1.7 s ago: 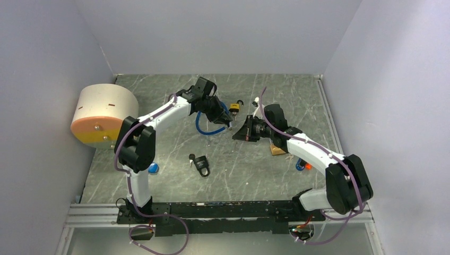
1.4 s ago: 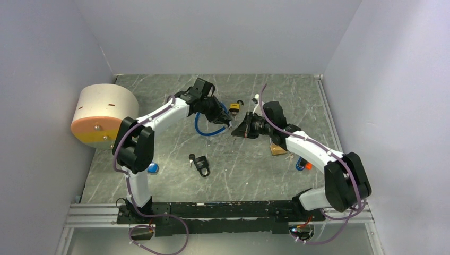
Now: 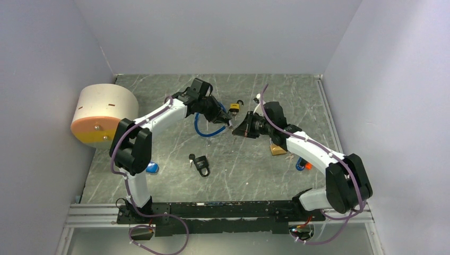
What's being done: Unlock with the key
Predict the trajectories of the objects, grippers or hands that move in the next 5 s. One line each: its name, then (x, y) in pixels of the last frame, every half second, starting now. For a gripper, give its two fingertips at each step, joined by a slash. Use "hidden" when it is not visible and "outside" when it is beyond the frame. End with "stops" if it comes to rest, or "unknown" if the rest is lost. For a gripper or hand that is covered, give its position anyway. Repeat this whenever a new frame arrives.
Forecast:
small silver keys: (233, 134) (232, 131) (231, 129) (230, 128) (230, 129) (229, 126) (229, 123) (231, 126) (232, 127) (229, 125) (228, 120)
robot's left gripper: (229, 120)/(230, 119) (228, 120)/(230, 119) (226, 119)/(227, 118) (226, 119)/(227, 117) (226, 119)/(227, 118) (226, 118)/(227, 116) (226, 115)/(227, 113) (228, 119)/(229, 117) (227, 118)/(228, 116) (224, 116)/(225, 114) (223, 112)/(224, 110)
robot's right gripper: (234, 132)/(234, 132) (232, 129)/(232, 129) (232, 126)/(237, 129) (231, 128)/(236, 130) (230, 127)/(231, 128) (230, 126)/(230, 126) (227, 122)/(230, 123) (232, 124)/(238, 125) (234, 127)/(235, 128) (230, 124)/(230, 124) (227, 120)/(228, 120)

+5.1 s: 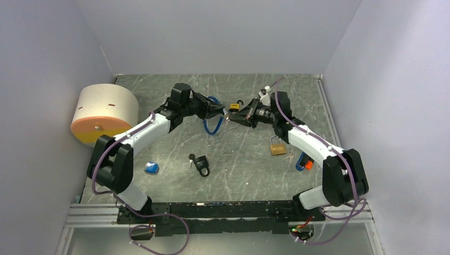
blue cable lock: (214, 116) (220, 109) (224, 109) (228, 131) (230, 143) (230, 144) (230, 144) (233, 128) (220, 105) (197, 108) (192, 111)
small silver keys: (228, 118) (230, 113) (232, 111) (231, 110) (229, 110) (227, 112) (227, 113) (227, 119) (200, 124) (177, 128) (172, 134)
robot's left gripper: (224, 109)/(224, 107) (226, 96)/(226, 94) (229, 101)/(229, 99) (228, 103)/(228, 101) (224, 103)/(224, 101) (223, 107)/(223, 104) (222, 107)/(223, 104) (222, 103)/(222, 101) (199, 107)/(201, 106) (174, 117)/(176, 117) (166, 123)/(170, 121)
robot's right gripper: (229, 117)/(229, 117) (230, 104)/(230, 105) (247, 96)/(244, 104) (233, 120)/(240, 121) (232, 128)/(242, 128) (239, 162)/(249, 162) (243, 177)/(251, 176) (249, 156)/(250, 156) (244, 123)/(245, 123) (220, 122)/(220, 122) (217, 126)/(217, 126)

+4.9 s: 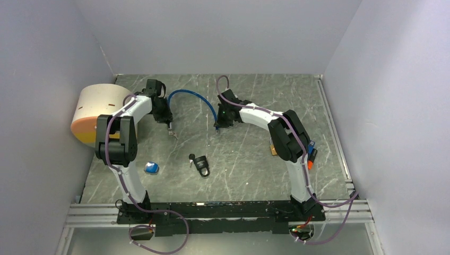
small silver keys: (173, 135) (162, 133) (158, 133) (157, 133) (157, 133) (157, 133) (157, 133) (157, 133) hidden hidden hidden
black-headed key: (191, 159) (191, 159) (191, 159) (191, 159) (191, 159) hidden hidden (204, 151) (204, 151) (204, 151) (208, 150)
robot's left gripper: (167, 122)/(171, 121) (157, 127)/(168, 123) (156, 115)/(172, 109) (142, 112)/(158, 101) (135, 118)/(147, 107) (127, 120)/(138, 108) (131, 128)/(142, 115) (150, 133)/(161, 122) (154, 139)/(165, 128) (147, 146)/(158, 133) (148, 148)/(158, 135)
robot's right gripper: (217, 126)/(217, 126) (217, 126)/(224, 128) (218, 113)/(232, 115) (198, 148)/(211, 144) (185, 154)/(196, 148) (187, 159)/(193, 155) (195, 153)/(198, 151) (222, 141)/(225, 140) (199, 144)/(209, 140) (199, 151)/(208, 147) (204, 153)/(208, 152)

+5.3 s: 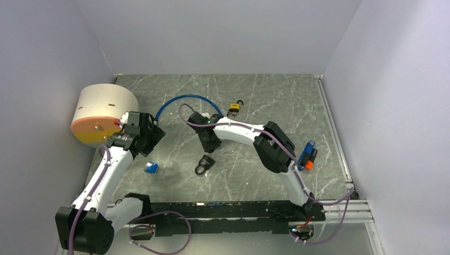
black-headed key: (210, 150) (225, 152) (226, 154) hidden hidden hidden (222, 140) (233, 116) (235, 113) (237, 115) (245, 125)
robot's left gripper: (152, 148)/(163, 135) (171, 148)/(184, 135) (196, 145)/(207, 136) (209, 146)/(217, 138) (214, 147)/(220, 142) (218, 144)/(218, 144) (223, 130)/(223, 130) (233, 103)/(233, 103) (236, 100)/(236, 100) (232, 106)/(236, 101) (212, 151)/(226, 147)
robot's right gripper: (210, 150)/(214, 149) (224, 152)/(228, 151) (223, 151)/(228, 150) (220, 151)/(224, 149) (217, 151)/(221, 150) (217, 151)/(221, 150) (226, 123)/(237, 123) (234, 115)/(239, 117) (235, 112)/(236, 113) (236, 113)/(236, 113) (248, 130)/(248, 130)

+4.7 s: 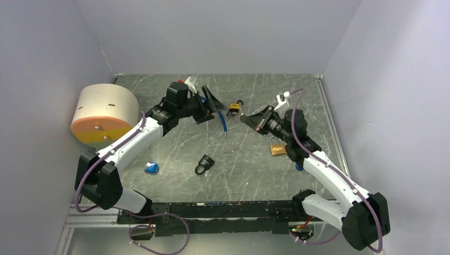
black padlock: (205, 165) (205, 165) (203, 164) (203, 162) (203, 161) (203, 161) (203, 161) (206, 159) (207, 155) stops
black-headed key: (243, 117) (248, 133) (248, 134) (248, 134) (249, 134) (249, 134) (250, 134) (250, 135) (250, 135) (248, 136) (242, 140)
robot's left gripper: (215, 116)/(227, 108) (207, 170)/(222, 167) (201, 175)/(217, 171) (201, 161)/(217, 155) (202, 154)/(218, 150) (201, 154)/(217, 150) (197, 157)/(212, 152) (201, 156)/(213, 153) (209, 150)/(217, 148) (201, 146)/(219, 143) (195, 156)/(213, 152)
robot's right gripper: (242, 119)/(242, 119) (248, 135)/(249, 135) (248, 135)/(249, 136) (248, 136)/(249, 136) (249, 136)/(249, 136) (250, 136)/(250, 136) (250, 137)/(250, 137) (250, 137)/(250, 137) (250, 137)/(251, 137) (250, 138)/(250, 138) (242, 143)/(242, 143)

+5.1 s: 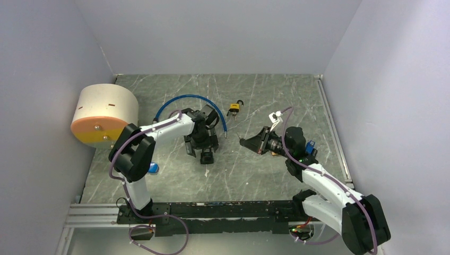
black padlock: (207, 155) (207, 155) (200, 151) (188, 146) (193, 138) (205, 129) (211, 126) stops
black-headed key: (241, 140) (241, 140) (241, 140) (241, 140) (238, 140) (234, 141) (230, 141) (226, 140) (223, 140) stops
robot's left gripper: (196, 156)/(214, 152) (200, 160)/(213, 157) (197, 155)/(208, 153) (180, 147)/(191, 148) (181, 146)/(191, 148) (204, 132)/(215, 128) (210, 130)/(219, 124) stops
robot's right gripper: (242, 142)/(242, 142) (241, 142)/(241, 142) (242, 142)/(242, 142) (242, 142)/(242, 142) (242, 143)/(242, 143) (236, 141)/(236, 142) (228, 143)/(229, 143) (224, 141)/(224, 141) stops

